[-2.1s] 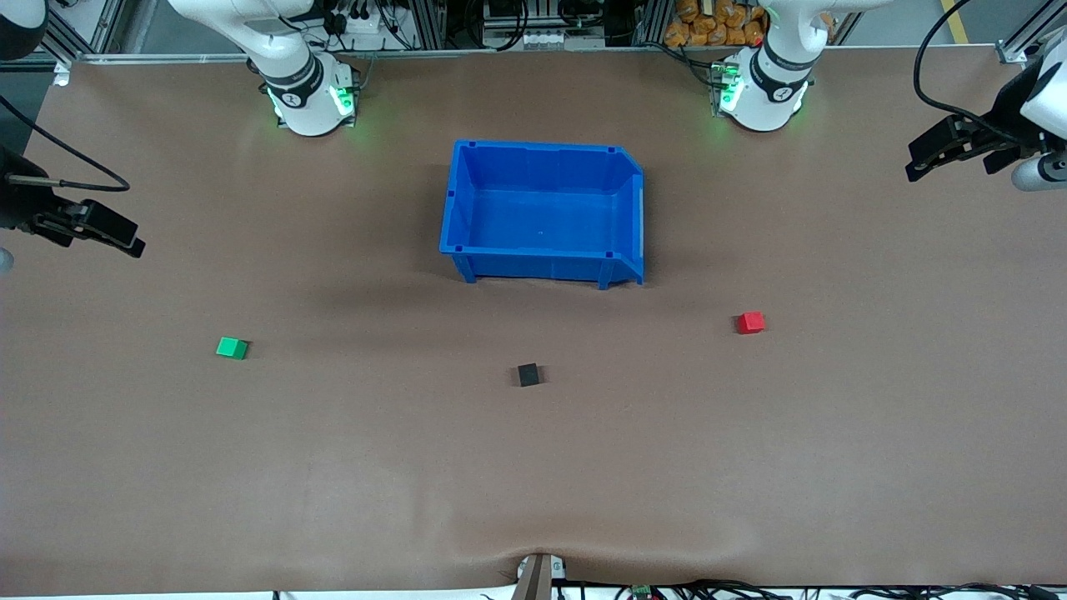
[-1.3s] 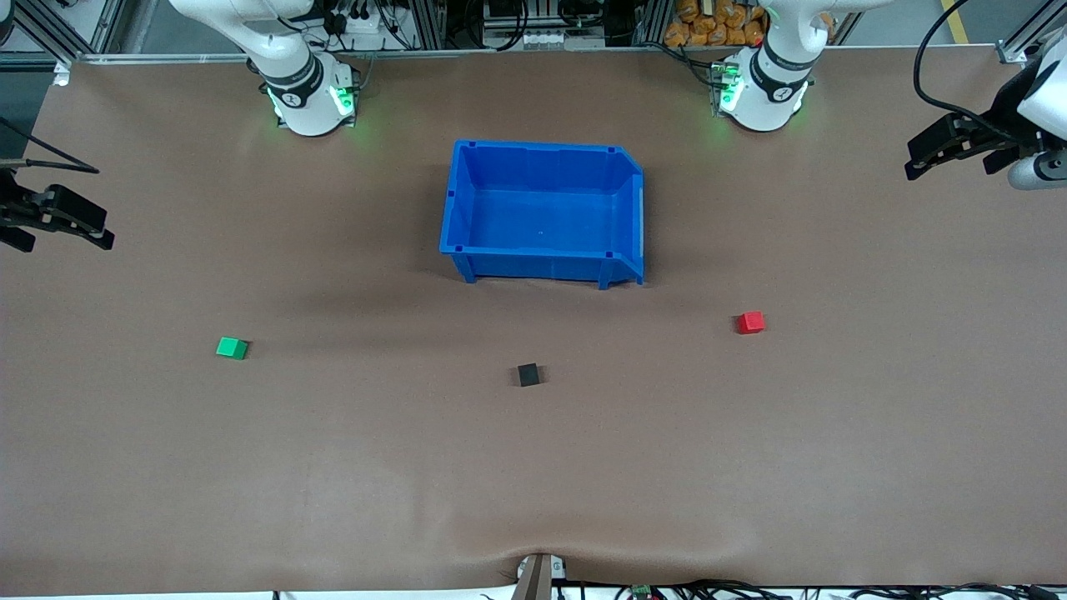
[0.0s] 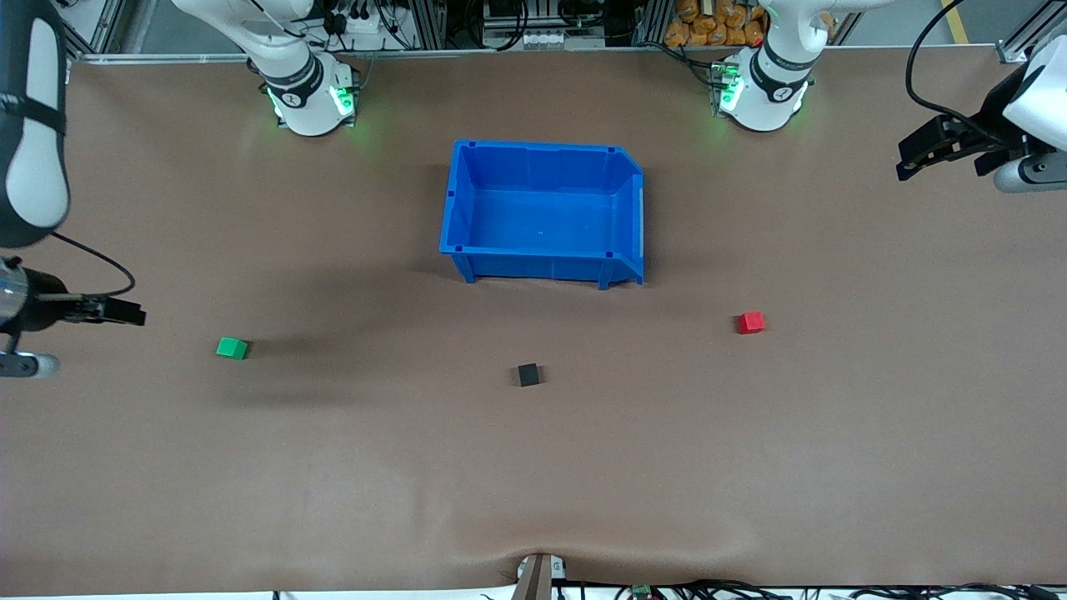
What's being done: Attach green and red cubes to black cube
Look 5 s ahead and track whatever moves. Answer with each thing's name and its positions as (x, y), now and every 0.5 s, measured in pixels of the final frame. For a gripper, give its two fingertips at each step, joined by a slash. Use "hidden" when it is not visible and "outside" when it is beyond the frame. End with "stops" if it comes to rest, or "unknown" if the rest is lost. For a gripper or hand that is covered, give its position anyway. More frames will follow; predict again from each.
green cube: (232, 348) (232, 348) (232, 348) (232, 348) (242, 345) (292, 347) (382, 357) (460, 366) (494, 370) (504, 370) (510, 367)
robot's left gripper: (905, 178)/(978, 172) (894, 192)/(965, 187) (871, 217)/(938, 213) (817, 267)/(874, 264) (779, 286)/(828, 284) (772, 292)/(816, 289) (766, 304)/(809, 297) (747, 326)/(790, 319) (740, 332)/(782, 326) (744, 333)/(772, 329) (748, 336)/(764, 331)
robot's right gripper: (82, 316)/(141, 319) (154, 345)/(201, 349) (203, 348)/(241, 357) (213, 342)/(240, 348) (227, 338)/(242, 344) (286, 341)/(294, 355) (385, 347)/(392, 366) (477, 355)/(481, 374) (502, 366)/(503, 385) (510, 363)/(511, 381) (517, 359)/(516, 379)

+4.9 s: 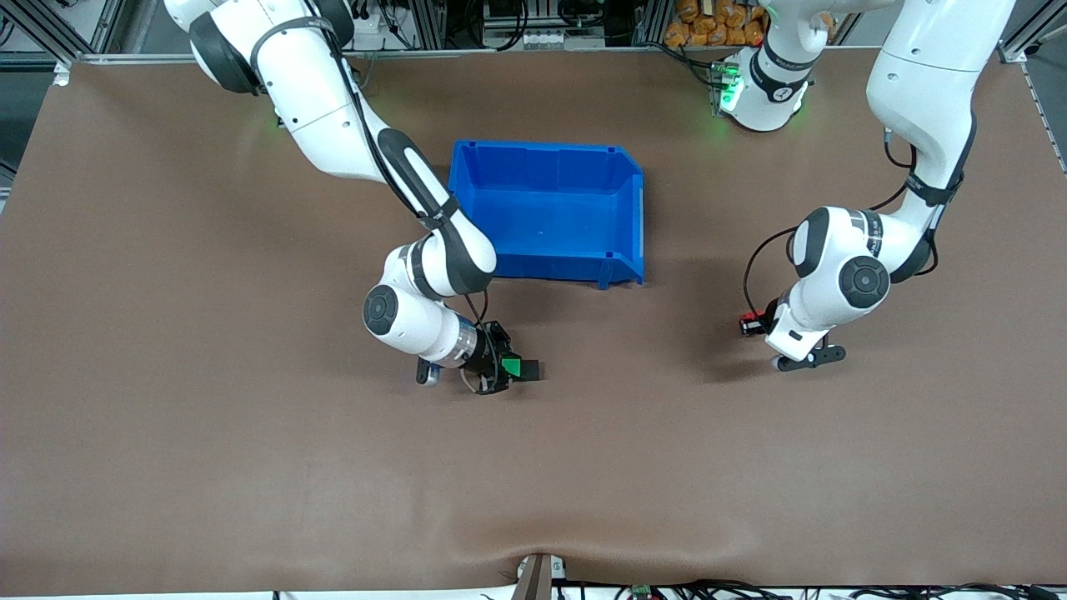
red cube: (750, 322) (728, 348) (634, 373) (584, 371) (552, 369) stops
robot's left gripper: (749, 334)/(766, 330) (738, 364)/(752, 354) (638, 385)/(644, 368) (580, 381)/(582, 364) (564, 378)/(564, 360) (560, 376)/(560, 358) (555, 373)/(555, 355) (552, 386)/(554, 342) (591, 382)/(611, 334) (736, 342)/(771, 297) (835, 269)/(884, 234)
robot's right gripper: (517, 360)/(517, 378) (490, 353)/(491, 395) (393, 371)/(410, 414) (282, 394)/(320, 418) (168, 404)/(218, 416) (47, 274)/(108, 279) (74, 241)/(132, 240) (44, 242)/(106, 242) (42, 232)/(105, 230) (47, 231)/(109, 229) (75, 217)/(135, 220)

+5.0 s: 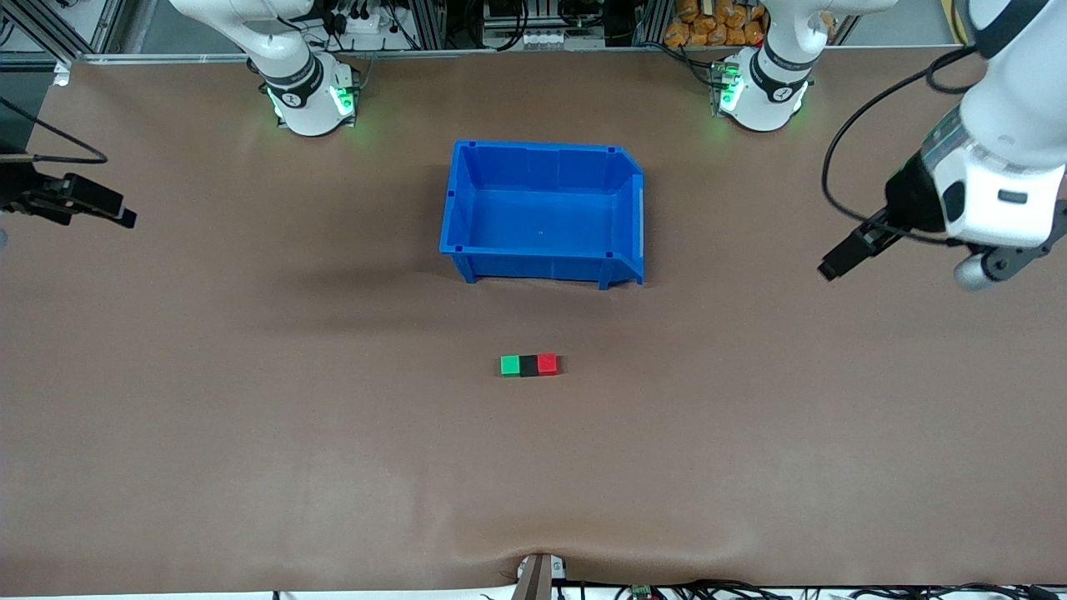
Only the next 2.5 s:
robot's left gripper: (832, 272)/(881, 236) (874, 218)/(935, 195) (913, 173)/(984, 163) (910, 169)/(981, 161) (902, 188)/(973, 182) (899, 196)/(969, 189)
robot's right gripper: (74, 218)/(133, 221) (51, 217)/(113, 222) (46, 217)/(110, 222) (50, 219)/(113, 224) (53, 221)/(116, 226) (57, 224)/(119, 230)

